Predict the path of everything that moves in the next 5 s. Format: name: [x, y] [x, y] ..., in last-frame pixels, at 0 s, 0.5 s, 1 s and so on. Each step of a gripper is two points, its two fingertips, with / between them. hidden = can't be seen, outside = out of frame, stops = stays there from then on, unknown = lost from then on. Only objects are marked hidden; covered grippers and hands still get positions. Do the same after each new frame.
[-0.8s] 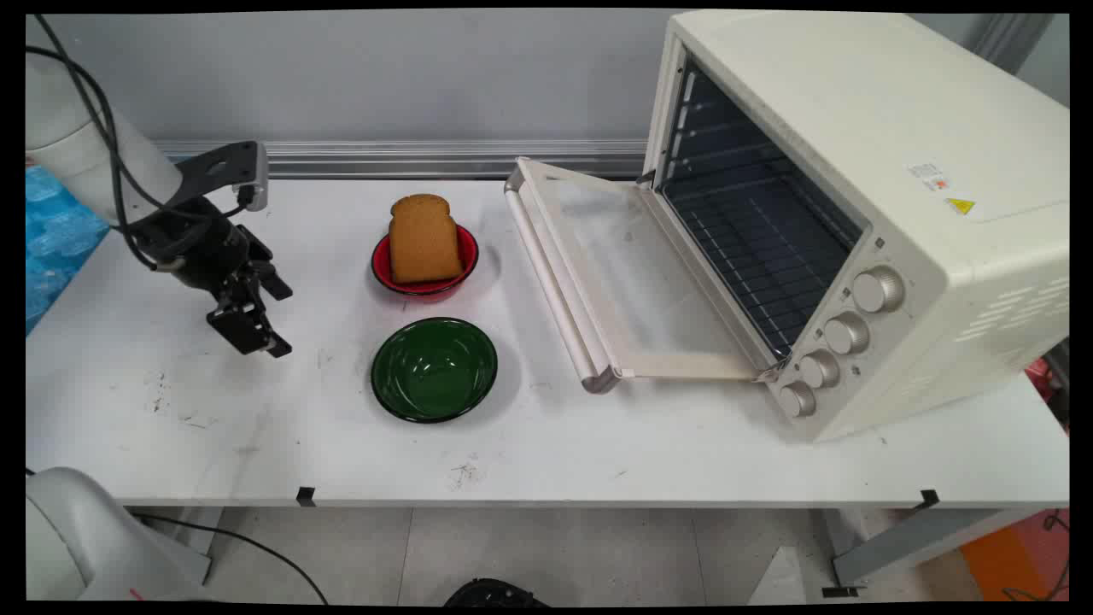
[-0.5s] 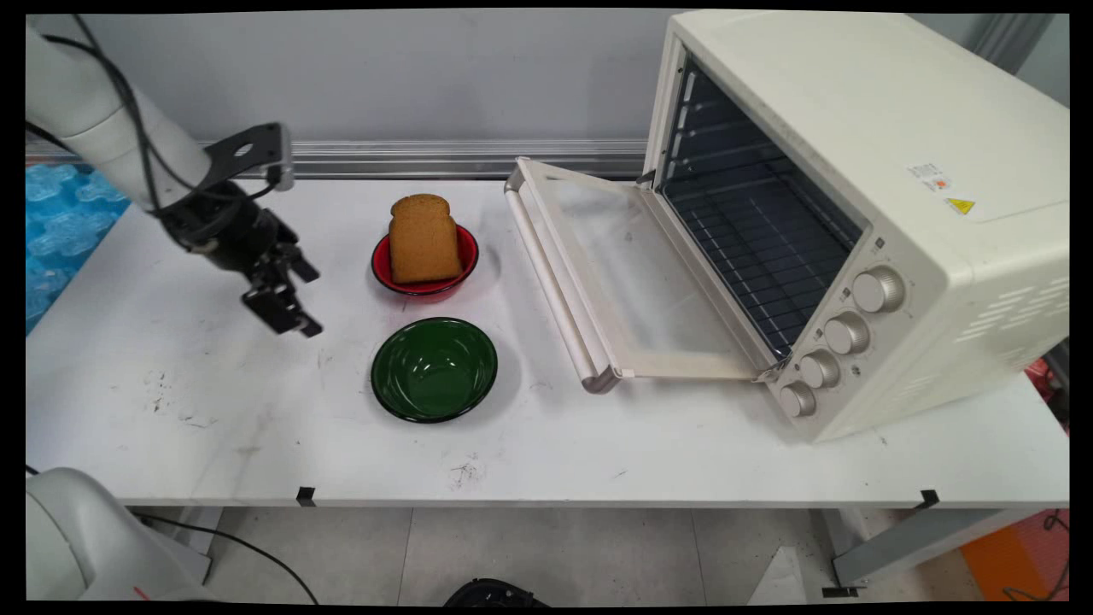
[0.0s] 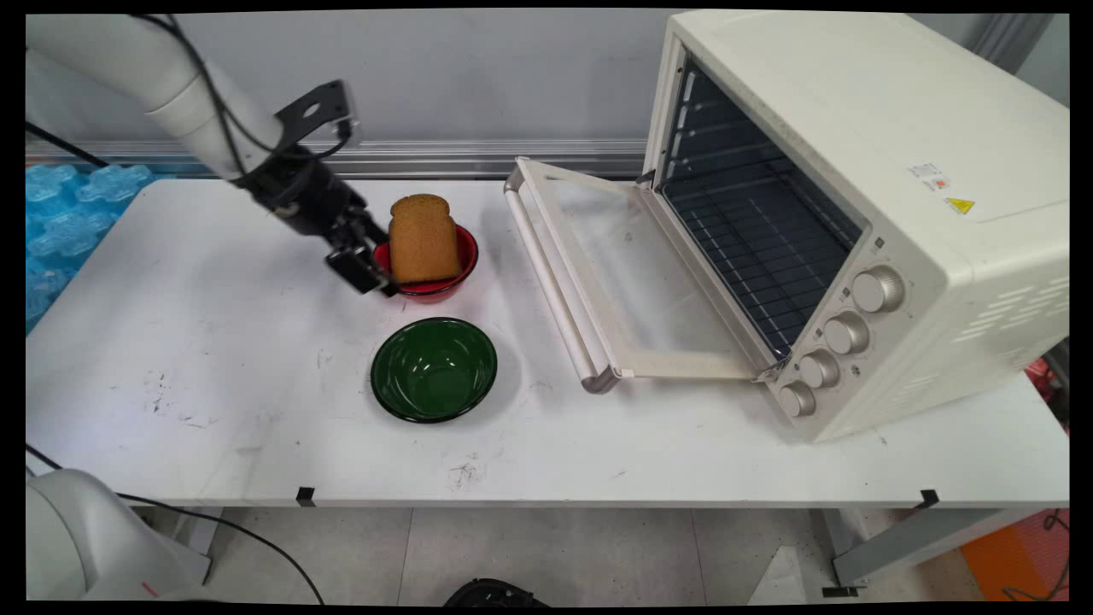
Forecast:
glass oven door with handle: [627, 272] [627, 272] [627, 272] [627, 272] [627, 272] [627, 272] [627, 272] [629, 269] [635, 261] [648, 247] [658, 241]
robot gripper: [393, 290]/[384, 237] [452, 273]/[439, 236] [476, 277]/[466, 254] [498, 282]/[492, 273] [517, 287]/[512, 280] [535, 289]/[530, 282] [548, 290]/[543, 283] [555, 286]/[550, 279] [564, 271]/[558, 264] [588, 242]/[583, 235] [600, 226]/[595, 219]

